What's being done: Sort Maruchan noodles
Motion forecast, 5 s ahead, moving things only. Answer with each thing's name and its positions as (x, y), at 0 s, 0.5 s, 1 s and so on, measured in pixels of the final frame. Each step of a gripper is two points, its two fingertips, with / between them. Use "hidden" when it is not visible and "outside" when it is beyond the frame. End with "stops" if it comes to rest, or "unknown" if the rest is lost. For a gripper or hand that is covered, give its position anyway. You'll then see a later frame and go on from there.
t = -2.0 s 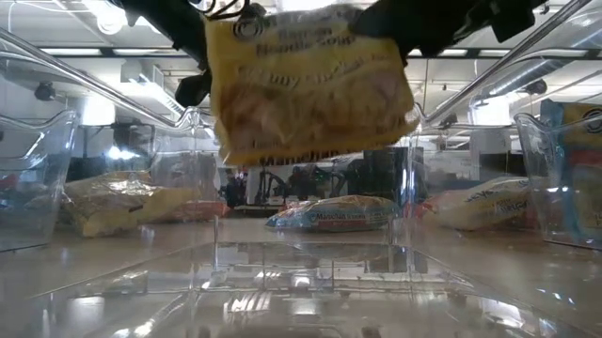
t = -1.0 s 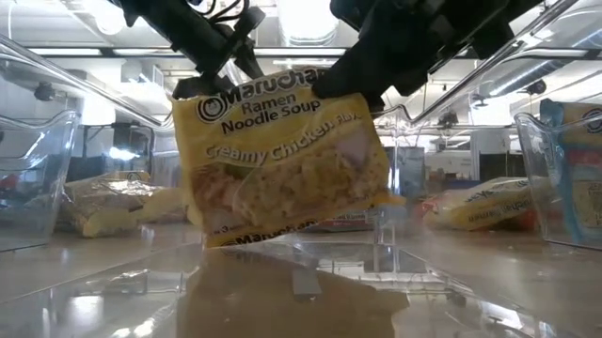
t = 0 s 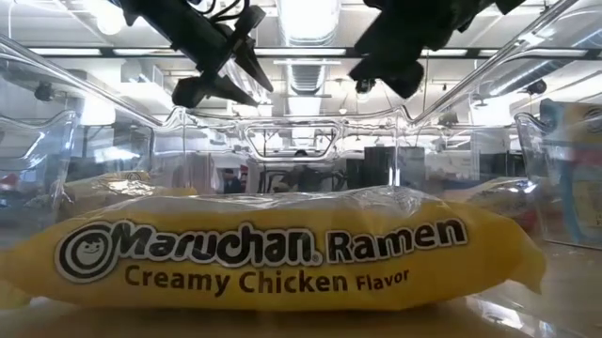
robot's left gripper: (259, 104)/(271, 91) (261, 93)/(273, 76) (290, 122)/(304, 105) (287, 141)/(300, 128) (280, 167)/(293, 157) (276, 172)/(289, 162) (269, 177)/(282, 168) (297, 190)/(310, 180) (297, 210)/(311, 202) (314, 222)/(329, 213) (313, 223)/(328, 214)
robot's right gripper: (359, 58)/(355, 78) (404, 128)/(410, 139) (403, 146)/(409, 152) (377, 146)/(385, 155) (342, 160)/(352, 170) (338, 175)/(348, 186) (345, 174)/(355, 184) (354, 182)/(364, 191) (354, 183)/(365, 191) (354, 182)/(365, 191) (354, 177)/(367, 190)

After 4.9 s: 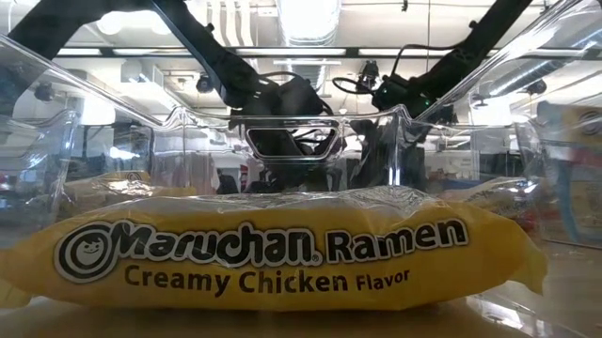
red-orange noodle packet: hidden hidden hidden hidden hidden hidden (355, 180) (368, 150) (388, 125) (387, 96) (382, 81)
robot's left gripper: (314, 223)/(329, 214) (308, 226)/(323, 218) (301, 230)/(317, 222) (301, 230)/(317, 222) (303, 229)/(319, 221) (311, 224)/(326, 215) (317, 184)/(330, 175) (327, 129)/(335, 119) (344, 86)/(350, 77) (351, 67)/(356, 57) (350, 58)/(358, 48)
robot's right gripper: (353, 179)/(365, 190) (354, 184)/(372, 202) (346, 195)/(363, 212) (339, 193)/(354, 210) (334, 188)/(345, 203) (336, 188)/(342, 197) (354, 177)/(359, 185) (383, 138)/(385, 146) (409, 126)/(409, 132) (400, 90)/(398, 94) (404, 86)/(402, 89)

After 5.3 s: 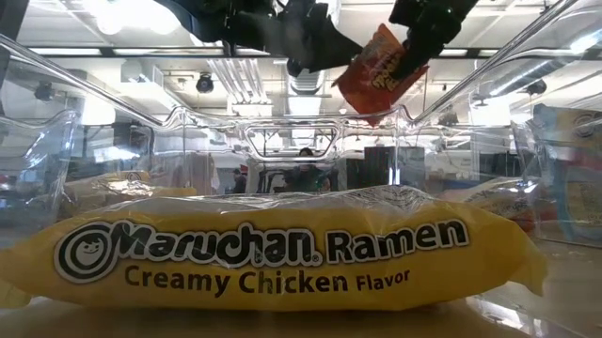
red-orange noodle packet: (379, 75) (371, 56) (367, 54) (367, 54) (366, 54) (366, 40) (367, 18) (367, 0) (369, 0) (372, 0) hidden
robot's left gripper: (350, 59)/(359, 49) (350, 60)/(359, 49) (351, 67)/(358, 56) (354, 64)/(358, 55) (353, 64)/(358, 55) (353, 39)/(359, 29) outside outside outside outside outside
robot's right gripper: (394, 77)/(392, 80) (383, 59)/(379, 62) (380, 55)/(377, 58) (381, 55)/(377, 58) (396, 44)/(393, 51) (436, 32)/(434, 42) (402, 11)/(402, 27) (394, 5)/(394, 22) outside/(389, 7) outside outside

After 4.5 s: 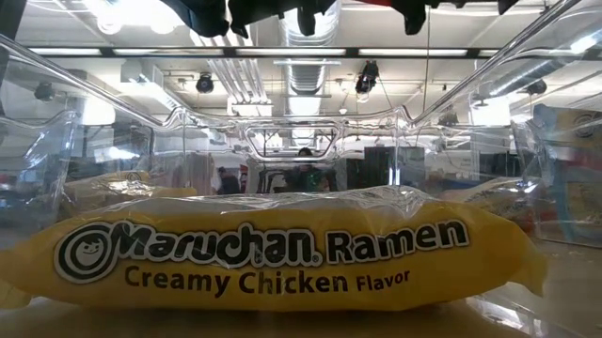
red-orange noodle packet: (372, 0) hidden hidden hidden (380, 10) (405, 51) (425, 71) (438, 80) (426, 69) (406, 71) (385, 63)
robot's left gripper: outside outside outside outside outside (349, 26)/(351, 3) (348, 39)/(349, 16) (357, 25)/(358, 1) (363, 45)/(370, 24) (365, 43)/(374, 25) (370, 44)/(380, 26)
robot's right gripper: outside outside outside outside (379, 13)/(377, 22) (424, 57)/(422, 67) (477, 80)/(475, 91) (485, 70)/(482, 82) (466, 70)/(461, 79) (442, 83)/(437, 89) (409, 68)/(405, 73)

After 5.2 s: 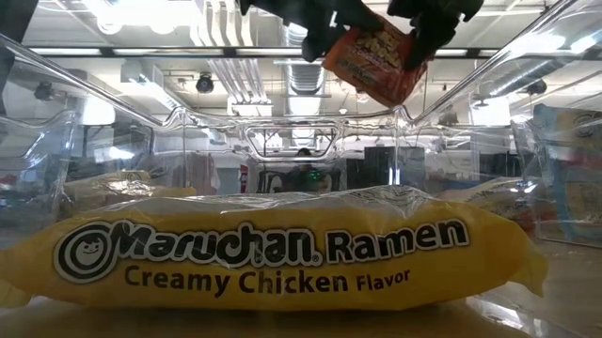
red-orange noodle packet: (376, 58) (366, 54) (363, 56) (361, 58) (341, 55) (278, 37) (189, 24) (100, 33) (61, 50) (53, 69) (58, 85)
clear plastic bin: (24, 180) (24, 180) (24, 180) (24, 180) (24, 180) (24, 180) (24, 180) (24, 180) (25, 180) (30, 180) (42, 180)
robot's left gripper: (370, 45)/(380, 27) (374, 48)/(382, 34) (378, 46)/(381, 39) (377, 47)/(380, 41) (351, 55)/(354, 49) (293, 17)/(294, 8) outside (86, 10)/outside (60, 33)/(52, 17) (72, 51)/(66, 38) (78, 64)/(73, 53)
robot's right gripper: (407, 70)/(402, 75) (399, 66)/(393, 71) (401, 66)/(395, 71) (429, 68)/(418, 76) (454, 49)/(446, 59) (449, 65)/(446, 79) (435, 41)/(434, 60) stops

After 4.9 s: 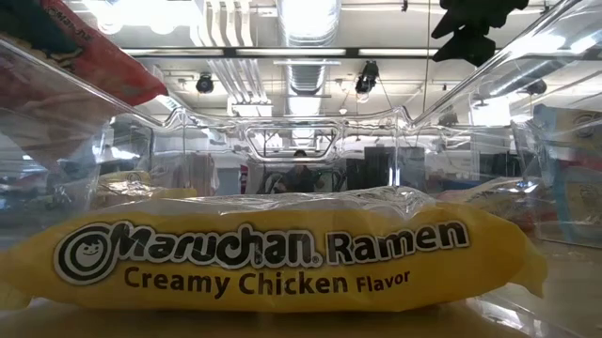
red-orange noodle packet: (58, 83) (58, 94) (59, 140) (61, 174) stops
clear plastic bin: (40, 180) (49, 181) (58, 182) stops
robot's left gripper: (78, 62)/(73, 51) (81, 75)/(78, 65) (73, 107)/(67, 92) (66, 120)/(60, 109) (99, 77)/(104, 61) (159, 106)/(176, 95) (142, 133)/(171, 122) (93, 168)/(128, 165) (103, 193)/(138, 187) (154, 180)/(184, 166) (130, 181)/(162, 172)

